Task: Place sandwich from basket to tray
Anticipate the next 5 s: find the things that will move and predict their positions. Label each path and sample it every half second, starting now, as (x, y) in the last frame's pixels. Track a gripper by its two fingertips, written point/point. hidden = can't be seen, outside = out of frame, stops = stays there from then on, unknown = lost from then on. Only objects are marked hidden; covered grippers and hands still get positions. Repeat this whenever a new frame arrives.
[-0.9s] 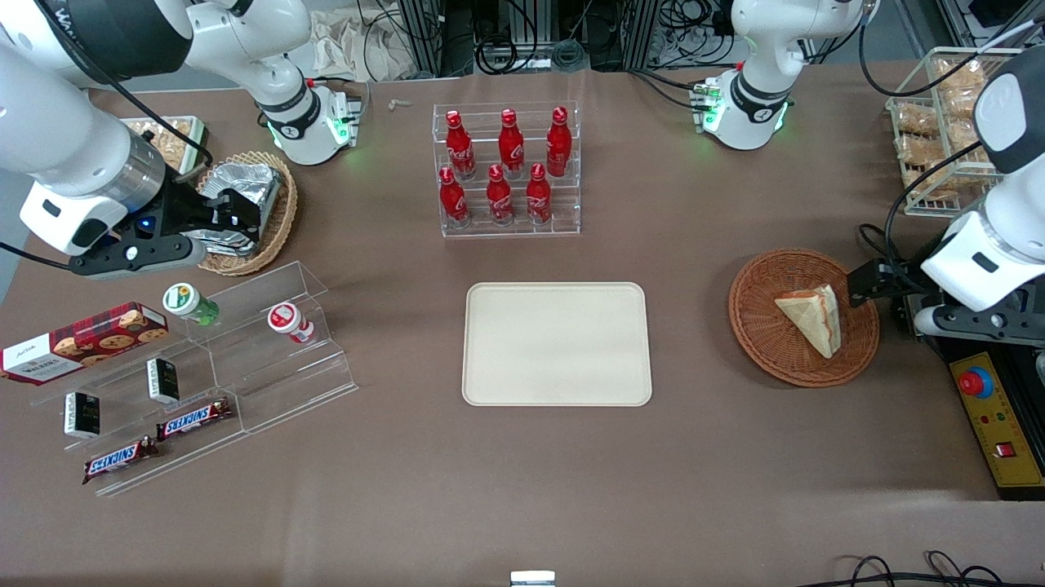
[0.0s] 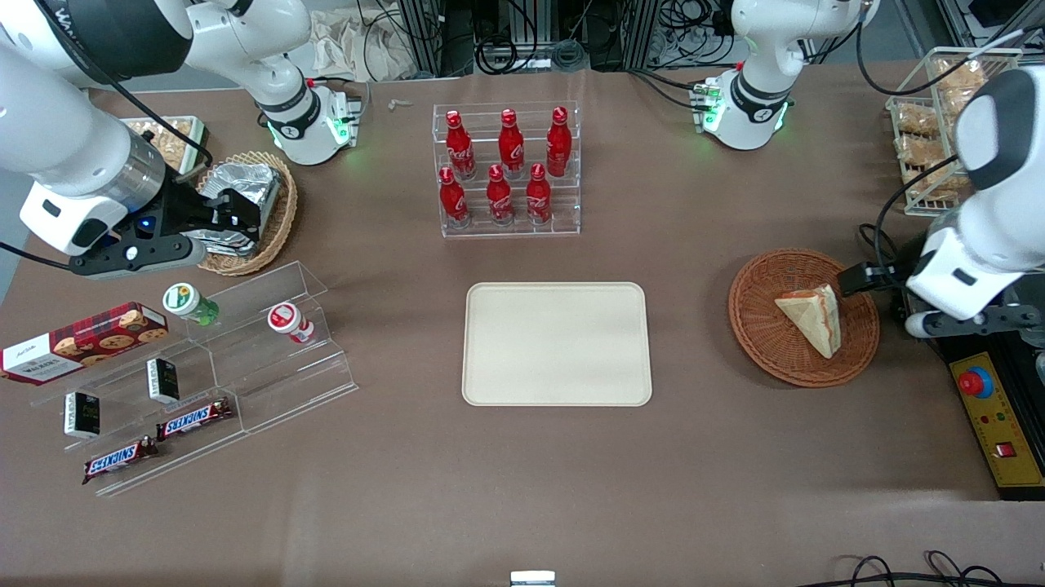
wrapped triangular sandwich: (813, 318) (813, 318) (813, 318) (815, 318) (830, 318) (799, 303) (750, 283) (695, 307) (637, 348) (627, 355) (625, 355)
right gripper: (843, 293)/(841, 276) (826, 302)/(833, 286) (809, 311)/(826, 296) (798, 318)/(822, 305) (816, 315)/(841, 305) (787, 300)/(811, 294) (739, 278)/(763, 278) (683, 308)/(707, 309) (625, 358)/(648, 358) (614, 365)/(640, 365) (616, 360)/(647, 360)

